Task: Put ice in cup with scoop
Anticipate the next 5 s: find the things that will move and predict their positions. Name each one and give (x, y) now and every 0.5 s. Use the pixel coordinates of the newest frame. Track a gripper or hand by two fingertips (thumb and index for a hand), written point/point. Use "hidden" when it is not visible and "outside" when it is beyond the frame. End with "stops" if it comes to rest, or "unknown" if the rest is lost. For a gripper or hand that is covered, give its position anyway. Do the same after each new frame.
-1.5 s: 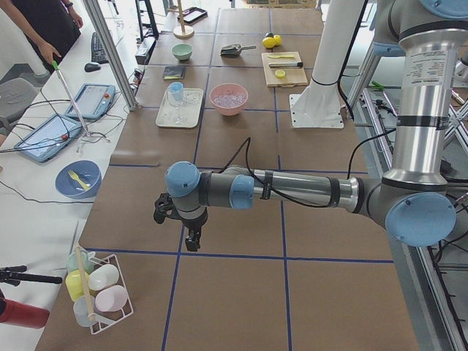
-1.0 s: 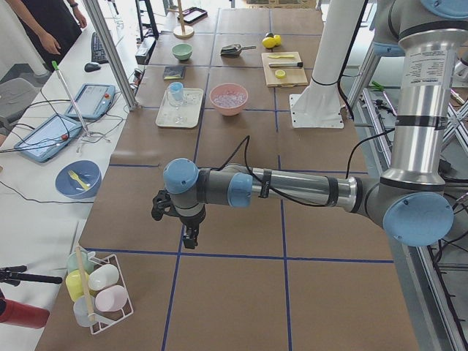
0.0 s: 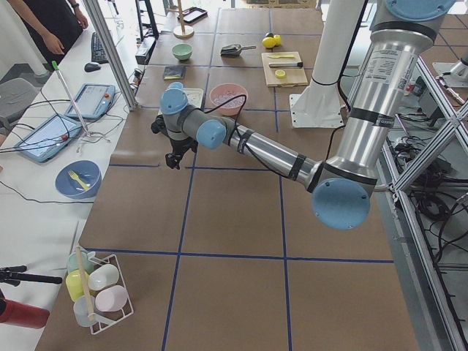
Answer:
metal scoop: (233, 50) (233, 50) (233, 50) (233, 50) (233, 50) (233, 50) (233, 50) (233, 49) (230, 44) (219, 27) (209, 14)
hand on the left: (64, 48)/(62, 54) (64, 48)/(63, 55) (65, 49)/(63, 56) (66, 50)/(64, 56) (66, 50)/(64, 56) (67, 50)/(64, 56) (65, 50)/(63, 57) (64, 50)/(62, 57) (63, 50)/(61, 57) (58, 48)/(57, 54) (56, 39)/(55, 45)
robot's left gripper: (177, 168)/(193, 153) (196, 142)/(214, 134) (212, 126)/(229, 121) (213, 120)/(231, 116) stops
robot's right gripper: (224, 0)/outside (225, 8)/(226, 4) (231, 17)/(233, 13) (242, 32)/(243, 25) (246, 44)/(247, 37) (247, 50)/(247, 43) (247, 52)/(248, 46) (248, 52)/(248, 49) (246, 49)/(246, 48) (234, 33)/(234, 32) (222, 17)/(222, 16)

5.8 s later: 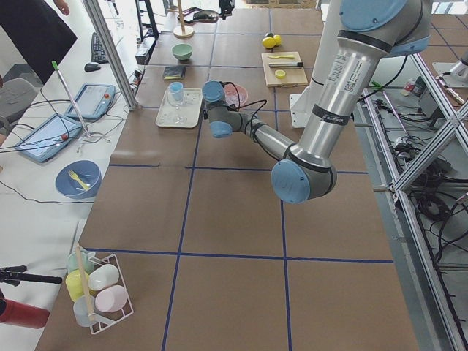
metal scoop: (208, 16) (211, 28) (217, 38) (223, 48) (224, 58) (225, 68) (226, 73) (227, 77) (229, 82) (231, 86) (231, 88)
hand on the left: (66, 7)/(68, 14) (59, 4)/(62, 11) (53, 2)/(55, 8) (52, 2)/(53, 8) (55, 10)/(56, 17) (56, 28)/(58, 36) (51, 44)/(54, 52) (46, 61)/(50, 68) (43, 73)/(48, 80) (47, 74)/(51, 80) (47, 74)/(52, 80)
robot's left gripper: (212, 119)/(230, 115) (212, 119)/(230, 116) (213, 119)/(231, 116) (218, 120)/(236, 117) stops
robot's right gripper: (224, 19)/(222, 17) (222, 22)/(219, 20) (223, 25)/(220, 25) (227, 35)/(224, 34) (227, 45)/(224, 44) (226, 51)/(223, 51) (226, 51)/(223, 51) (226, 53)/(223, 53) (229, 55)/(225, 55) (231, 60)/(227, 61) (231, 66)/(228, 66)

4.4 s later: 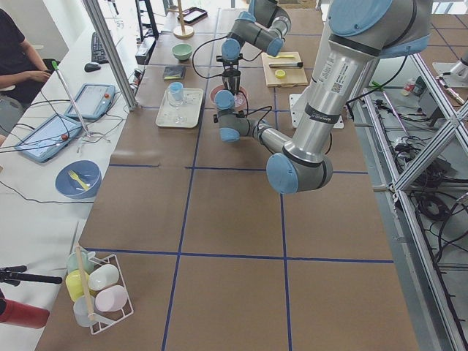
metal scoop: (231, 86) (231, 87) (231, 89) (231, 91) (232, 91) (232, 90) (231, 88) (230, 83) (228, 79) (224, 72) (218, 61)
robot's left gripper: (221, 122)/(238, 120) (221, 122)/(238, 120) (221, 122)/(238, 120) (221, 122)/(238, 120) (221, 122)/(237, 120) (221, 122)/(237, 120) (221, 121)/(237, 119) (220, 120)/(237, 118) (220, 120)/(236, 118) (217, 121)/(234, 119) (210, 125)/(227, 123)
robot's right gripper: (231, 59)/(227, 60) (232, 65)/(228, 65) (230, 69)/(227, 69) (229, 71)/(226, 71) (230, 71)/(227, 71) (230, 74)/(226, 75) (229, 77)/(226, 77) (228, 78)/(225, 78) (227, 73)/(224, 73) (226, 68)/(222, 68) (220, 58)/(216, 58)

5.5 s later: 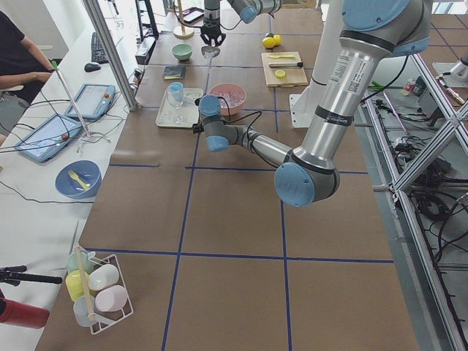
metal scoop: (211, 50) (206, 51) (201, 52) (193, 55) (185, 59) stops
robot's left gripper: (200, 133)/(218, 129) (192, 140)/(210, 135) (173, 154)/(191, 146) (156, 177)/(175, 165) (156, 195)/(174, 180) (156, 197)/(175, 184) stops
robot's right gripper: (215, 51)/(212, 51) (214, 50)/(210, 50) (211, 51)/(208, 51) (207, 55)/(204, 54) (198, 58)/(195, 56) (193, 53)/(191, 51) (197, 50)/(194, 49) (199, 50)/(196, 49) (198, 47)/(195, 46) (196, 43)/(193, 42) (196, 41)/(193, 40)

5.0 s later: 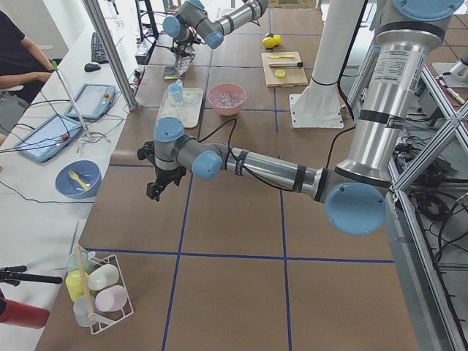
metal scoop: (183, 62) (183, 61) (183, 61) (182, 56) (186, 41) (198, 35) (214, 38) (230, 41) (233, 47) (234, 50) (235, 53)
robot's left gripper: (157, 199)/(176, 185) (157, 200)/(176, 186) (157, 199)/(176, 186) (157, 198)/(175, 185) (157, 199)/(175, 185) (158, 201)/(177, 188) (159, 202)/(177, 188) (160, 207)/(178, 192) (161, 211)/(178, 197) stops
robot's right gripper: (196, 41)/(193, 40) (196, 40)/(193, 39) (196, 40)/(193, 38) (198, 40)/(195, 39) (201, 31)/(199, 30) (217, 29)/(216, 28) (236, 37)/(236, 34) (246, 45)/(246, 43) (249, 52)/(249, 50) (251, 55)/(251, 53) (251, 56)/(251, 53)

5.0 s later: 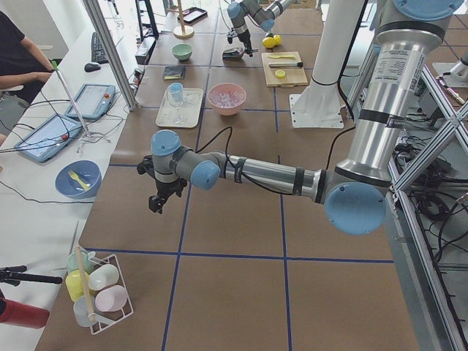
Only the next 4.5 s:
robot's left gripper: (160, 212)/(178, 197) (160, 212)/(178, 197) (160, 212)/(178, 197) (164, 223)/(181, 206) (168, 249)/(184, 228) (177, 269)/(190, 243) (185, 262)/(195, 235) (186, 253)/(195, 226) stops
robot's right gripper: (251, 56)/(251, 53) (246, 53)/(246, 45) (233, 32)/(234, 25) (227, 13)/(225, 6) (231, 6)/(228, 1) stops

